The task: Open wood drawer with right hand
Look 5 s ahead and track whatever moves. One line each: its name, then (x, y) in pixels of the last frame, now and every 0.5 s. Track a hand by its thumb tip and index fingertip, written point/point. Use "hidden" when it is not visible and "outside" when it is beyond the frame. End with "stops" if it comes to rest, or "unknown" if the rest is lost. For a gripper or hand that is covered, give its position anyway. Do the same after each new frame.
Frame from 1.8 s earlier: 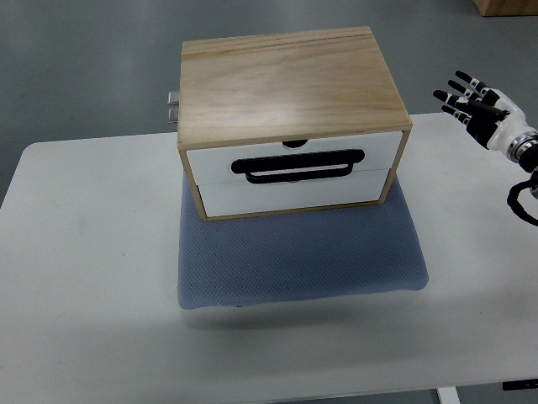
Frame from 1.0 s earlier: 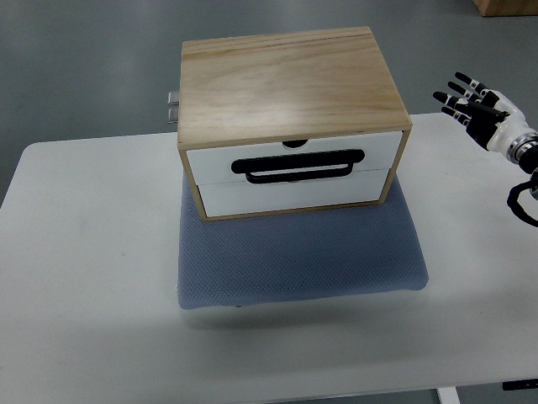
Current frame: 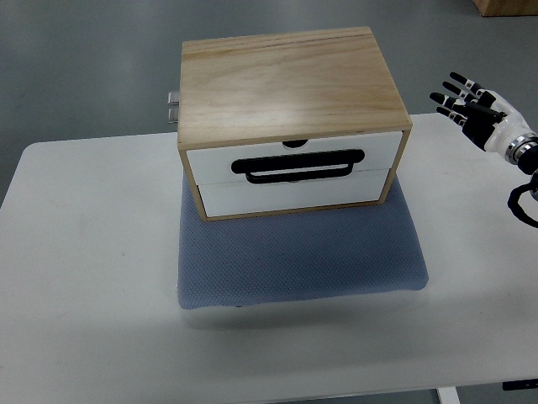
black and white robot hand: (431, 96)/(451, 75) (446, 88)/(467, 66) (486, 52)/(508, 23) outside outside outside (319, 148)/(251, 91) (316, 163)/(254, 111) (309, 188)/(255, 138) (307, 202)/(257, 152) (308, 208)/(261, 159)

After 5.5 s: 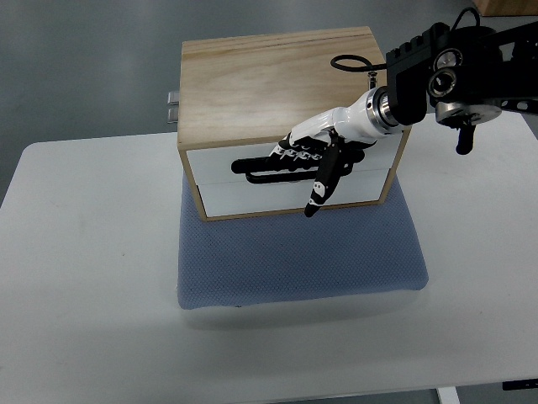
white-fronted wooden drawer with black handle: (294, 159) (294, 159) (297, 168) (301, 178) (301, 180) stops
black and white robot hand: (308, 215)/(266, 166) (313, 217)/(270, 169) (323, 230)/(275, 185) (339, 248)/(283, 208) (345, 250)/(284, 212) (351, 252)/(287, 211) (354, 236)/(286, 191) (342, 162)/(274, 106) outside outside outside

